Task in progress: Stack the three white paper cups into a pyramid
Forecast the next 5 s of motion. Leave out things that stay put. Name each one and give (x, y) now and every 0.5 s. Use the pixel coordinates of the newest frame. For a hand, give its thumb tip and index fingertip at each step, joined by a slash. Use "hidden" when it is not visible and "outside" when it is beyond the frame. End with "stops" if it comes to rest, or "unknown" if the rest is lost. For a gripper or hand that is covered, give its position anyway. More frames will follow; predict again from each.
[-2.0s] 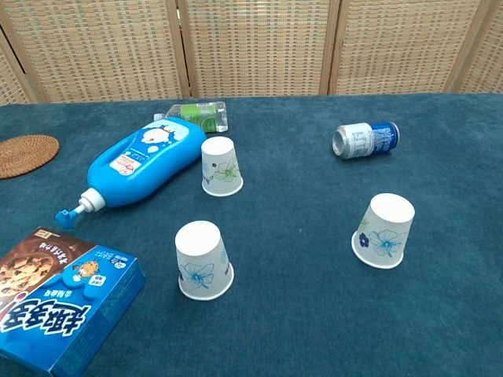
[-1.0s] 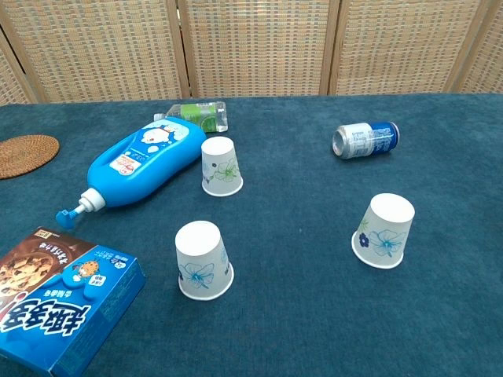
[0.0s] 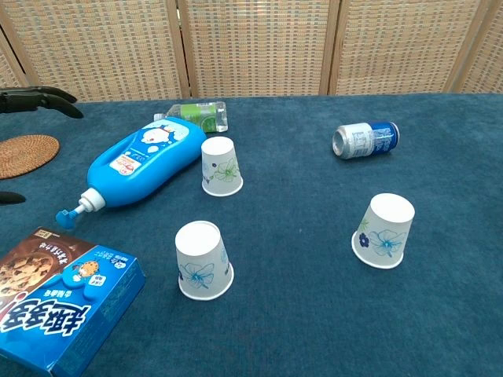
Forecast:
white paper cup with blue flower: (203, 261) (203, 261) (203, 261) (204, 258) (213, 242) (248, 190) (281, 165) (277, 164) (263, 165) (256, 165) (255, 166)
left robot hand: (24, 200)/(82, 116) (101, 230)/(160, 163) (147, 252)/(204, 191) (178, 264)/(227, 212) (197, 248)/(228, 211) (239, 195)/(260, 160) (276, 168)/(292, 135) (276, 166)/(288, 136) (263, 166)/(273, 137) (254, 163)/(269, 122) (245, 139)/(266, 82)

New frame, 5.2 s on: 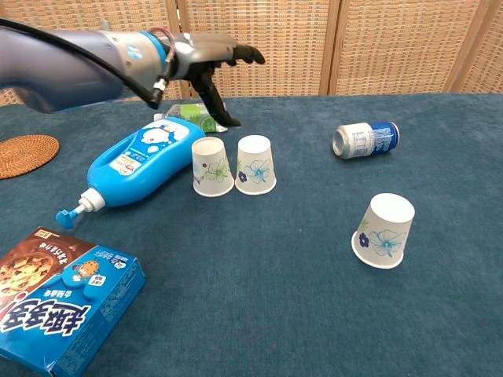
white paper cup with blue flower: (384, 231) (384, 231) (384, 231) (384, 231) (384, 231) (384, 231) (390, 233) (381, 170) (325, 110) (276, 105) (247, 112)
left robot hand: (239, 124)/(263, 62) (64, 151)/(104, 64) outside outside outside outside outside outside outside outside outside
right robot hand: outside outside outside (441, 246)/(388, 160) (426, 249)/(377, 173) (406, 253)/(362, 190) (400, 249)/(380, 207) (391, 185)/(373, 141) (336, 125)/(317, 79) (282, 118)/(264, 74) (253, 123)/(235, 82)

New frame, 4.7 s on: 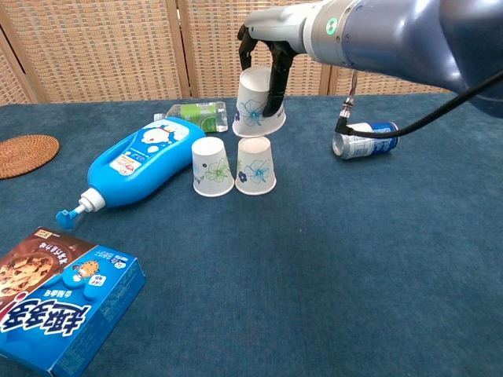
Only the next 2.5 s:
white paper cup with blue flower: (259, 103) (240, 118) (234, 123) stops
right robot hand: (264, 115)/(246, 72) (245, 129)/(228, 88) (239, 138)/(221, 95) (252, 124)/(220, 69) (361, 111)/(325, 40) (480, 135)/(456, 58)

